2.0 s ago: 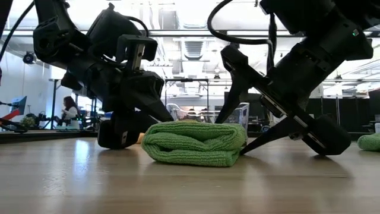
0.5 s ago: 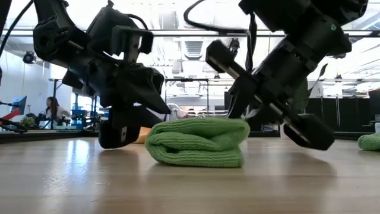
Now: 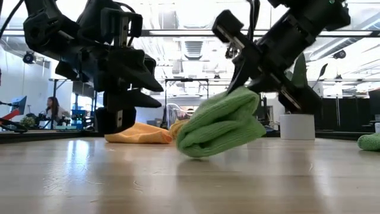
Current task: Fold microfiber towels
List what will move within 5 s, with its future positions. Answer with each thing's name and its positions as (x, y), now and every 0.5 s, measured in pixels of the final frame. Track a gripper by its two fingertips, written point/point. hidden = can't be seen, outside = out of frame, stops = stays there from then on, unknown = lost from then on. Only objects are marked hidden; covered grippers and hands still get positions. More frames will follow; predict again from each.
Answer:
folded green towel: (221, 124) (220, 90) (207, 67) (211, 83) (215, 99) (216, 113) (217, 124) (218, 122) (223, 127) (223, 128) (228, 129)
robot's left gripper: (160, 102)/(161, 91) (157, 96)/(158, 85) (135, 52)/(134, 42) (126, 43)/(124, 33) (133, 50)/(132, 41) (135, 58)/(136, 50) (137, 55)/(137, 47) stops
robot's right gripper: (221, 108)/(221, 108) (219, 77)/(219, 77) (212, 56)/(212, 56) (208, 69)/(208, 69) (211, 92)/(211, 92) (215, 109)/(215, 109) (219, 121)/(219, 121) (217, 118)/(222, 122) (220, 109)/(226, 112) (218, 102)/(218, 102) (228, 124)/(226, 124)

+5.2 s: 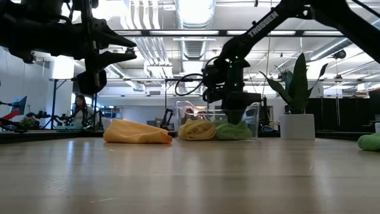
folded green towel: (232, 130) (232, 130) (234, 130) (234, 130) (233, 130) (229, 129) (222, 128) stops
clear plastic bin: (218, 121) (218, 121) (218, 121) (218, 121) (217, 121) (214, 121) (207, 120) stops
rolled yellow towel: (197, 130) (197, 130) (198, 130) (198, 130) (197, 130) (194, 129) (187, 128) stops
robot's left gripper: (136, 55)/(136, 46) (137, 60)/(137, 52) (137, 59)/(137, 51) (137, 60)/(137, 51) (136, 58)/(136, 50) (135, 58)/(136, 49) (135, 57)/(135, 48) (135, 57)/(135, 48) (135, 52)/(134, 43) (135, 52)/(134, 43) (136, 44)/(135, 35)
robot's right gripper: (232, 130)/(230, 131) (219, 114)/(216, 115) (222, 131)/(220, 129) (214, 101)/(214, 105) (215, 114)/(213, 115) (210, 117)/(210, 117) (201, 115)/(201, 115) (198, 116)/(198, 116) (199, 116)/(199, 116) (197, 110)/(198, 111) (207, 36)/(207, 40)

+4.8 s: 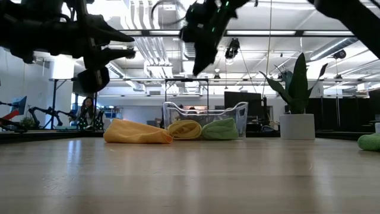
green towel with white tag: (375, 142) (375, 142) (375, 142) (375, 142) (375, 142) (375, 142) (375, 142) (365, 104) (260, 73) (173, 71) (199, 83)
robot's left gripper: (135, 50)/(134, 41) (137, 40)/(136, 30) (139, 44)/(138, 35) (139, 44)/(138, 35) (139, 43)/(138, 35) (138, 43)/(138, 35) (136, 43)/(134, 34) (134, 41)/(133, 32) (134, 40)/(132, 31) (136, 20)/(133, 11) outside
robot's right gripper: (193, 75)/(194, 77) outside outside outside outside outside outside outside outside outside outside

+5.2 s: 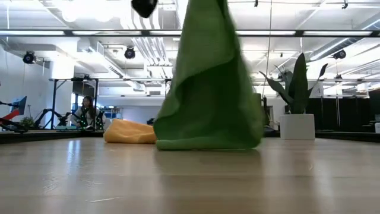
green towel with white tag: (209, 88) (211, 78) (186, 43) (209, 38) (225, 32) (214, 31) (194, 35) (173, 39) (160, 44) (168, 74) (185, 109)
robot's left gripper: outside (166, 6)/(166, 4) (160, 20)/(166, 35) (148, 13)/(155, 27) (168, 21)/(173, 34) outside/(187, 4) outside outside outside outside outside

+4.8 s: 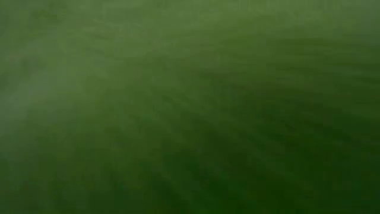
green towel with white tag: (190, 107) (178, 113) (187, 139) (185, 153) (175, 158) (169, 160) (169, 162) (202, 166) (216, 165) (218, 165) (219, 164)
robot's left gripper: outside outside (126, 29)/(126, 29) (130, 94)/(130, 94) (135, 105)/(139, 102) (129, 105)/(140, 98) (130, 95)/(141, 90) (130, 82)/(141, 74) (136, 84)/(144, 64) (137, 89)/(143, 65) (136, 90)/(142, 63)
robot's right gripper: outside outside (316, 42)/(316, 42) (291, 97)/(291, 97) (274, 107)/(274, 107) (240, 100)/(241, 105) (237, 162)/(237, 162) (291, 163)/(288, 161) (253, 99)/(253, 102) (212, 121)/(214, 124) (210, 142)/(210, 141)

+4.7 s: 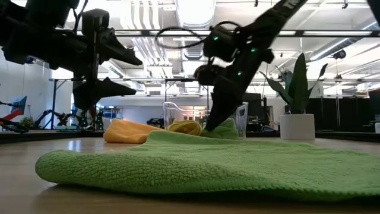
green towel with white tag: (218, 165) (220, 163) (221, 162) (221, 157) (220, 149) (223, 138) (225, 137) (222, 148) (219, 149) (217, 155) (217, 155)
robot's left gripper: (136, 90)/(142, 64) (136, 90)/(141, 63) (135, 90)/(141, 63) (136, 90)/(141, 62) (135, 90)/(141, 63) (134, 93)/(139, 66) (134, 94)/(139, 68) (132, 94)/(136, 66) (133, 94)/(135, 67) (148, 53)/(143, 13) (153, 67)/outside
robot's right gripper: (206, 130)/(208, 131) (209, 145)/(210, 143) (212, 146)/(212, 146) (210, 131)/(210, 131) (211, 102)/(211, 102) (242, 69)/(242, 69) (240, 65)/(240, 65) (259, 101)/(259, 101) (268, 31)/(260, 64) (317, 32)/(300, 48) (347, 82)/(331, 92)

